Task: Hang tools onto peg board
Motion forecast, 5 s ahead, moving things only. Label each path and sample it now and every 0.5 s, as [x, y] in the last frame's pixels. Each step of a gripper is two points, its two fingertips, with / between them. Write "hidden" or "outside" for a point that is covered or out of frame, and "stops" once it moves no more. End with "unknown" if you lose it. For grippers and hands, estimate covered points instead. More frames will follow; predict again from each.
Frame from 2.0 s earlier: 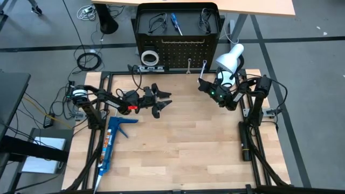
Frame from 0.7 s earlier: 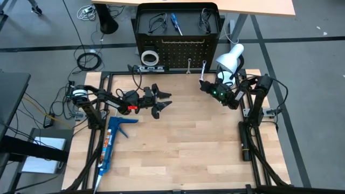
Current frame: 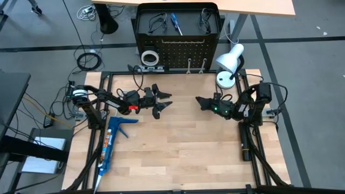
small black hand tool: [161, 97] hidden hidden [161, 97] [161, 97] [161, 97] [161, 97] [166, 98] [173, 99] [173, 108] [178, 104]
robot's left gripper: [172, 95]/[172, 102] [175, 97]/[176, 104] [170, 94]/[171, 102] [162, 97]/[164, 103] [161, 95]/[162, 102] [162, 94]/[164, 100] [163, 97]/[164, 101] [169, 97]/[169, 100] [174, 97]/[174, 100] [174, 106]/[173, 108] [178, 103]/[177, 105]
robot's right gripper: [196, 97]/[198, 97] [190, 104]/[192, 101] [185, 110]/[188, 105] [182, 112]/[185, 106] [184, 116]/[185, 109] [186, 115]/[186, 109] [186, 115]/[186, 108] [187, 109]/[189, 103] [186, 104]/[189, 98] [187, 108]/[188, 104] [184, 111]/[185, 107]

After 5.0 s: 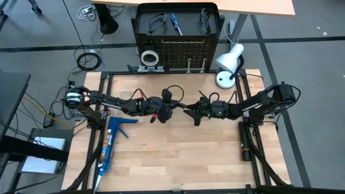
small black hand tool: [178, 104] [178, 105] [178, 105] [180, 103] [182, 100] [184, 94] [182, 87] [181, 80] [182, 74] [185, 69] [190, 62]
robot's left gripper: [178, 103]/[177, 105] [178, 102]/[177, 105] [178, 102]/[177, 105] [177, 96]/[177, 103] [172, 95]/[174, 102] [163, 93]/[167, 99] [154, 91]/[159, 97] [157, 94]/[161, 101] stops
robot's right gripper: [184, 111]/[185, 107] [181, 109]/[183, 104] [182, 105]/[182, 104] [182, 104]/[183, 103] [183, 102]/[184, 101] [185, 96]/[186, 95] [184, 88]/[185, 87] [182, 82]/[184, 82] [181, 75]/[183, 74] [187, 71]/[188, 70] [193, 64]/[193, 62]

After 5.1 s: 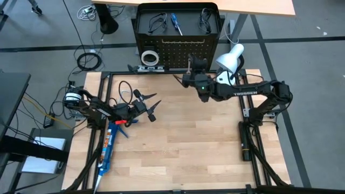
small black hand tool: [191, 60] [192, 54] [190, 51] [194, 47] [194, 45] [184, 47] [181, 45] [183, 45] stops
robot's right gripper: [194, 62]/[194, 60] [195, 55]/[195, 54] [192, 54]/[192, 52] [194, 47]/[195, 46] [195, 46]/[195, 44] [183, 50]/[183, 48] [179, 48]/[179, 47] [184, 45]/[184, 44] [185, 45]/[185, 44] [186, 46]/[186, 43] [187, 47]/[188, 43]

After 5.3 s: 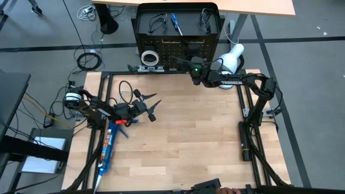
robot's right gripper: [186, 49]/[187, 44] [186, 51]/[188, 46] [188, 52]/[190, 47] [186, 62]/[188, 57] [183, 58]/[184, 57] [185, 52]/[185, 52] [182, 52]/[182, 52] [183, 51]/[183, 51] [189, 47]/[189, 47] [185, 48]/[185, 48] [178, 73]/[179, 72]

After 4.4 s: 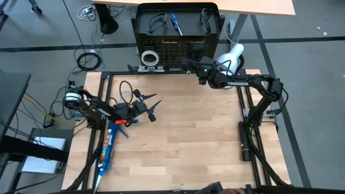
robot's left gripper: [157, 94]/[161, 100] [158, 96]/[161, 103] [162, 100]/[164, 105] [163, 100]/[164, 104] [163, 97]/[165, 100] [164, 96]/[166, 99] [174, 101]/[175, 105] [173, 105]/[174, 109] [173, 102]/[174, 106] [171, 103]/[172, 107] [169, 102]/[170, 106]
robot's right gripper: [188, 46]/[188, 46] [180, 65]/[180, 65] [183, 103]/[183, 103] [190, 111]/[190, 110] [188, 112]/[188, 111] [185, 106]/[185, 105] [186, 99]/[187, 98] [187, 98]/[188, 97] [188, 95]/[189, 95] [189, 96]/[189, 95] [181, 94]/[182, 93]

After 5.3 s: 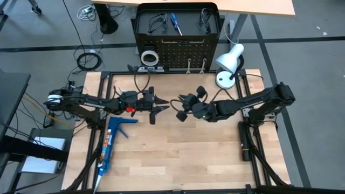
robot's left gripper: [169, 102]/[170, 106] [169, 102]/[170, 107] [169, 102]/[170, 107] [169, 102]/[170, 106] [169, 100]/[169, 104] [168, 98]/[169, 103] [166, 97]/[167, 101] [166, 97]/[167, 101] [166, 96]/[167, 100] [166, 96]/[167, 99] [168, 97]/[170, 101]
robot's right gripper: [179, 96]/[180, 95] [178, 90]/[180, 88] [183, 95]/[186, 91] [189, 98]/[193, 95] [192, 99]/[196, 96] [189, 96]/[193, 93] [180, 81]/[184, 77] [175, 62]/[177, 57] [188, 30]/[190, 26] [191, 15]/[194, 12] [199, 16]/[202, 13]

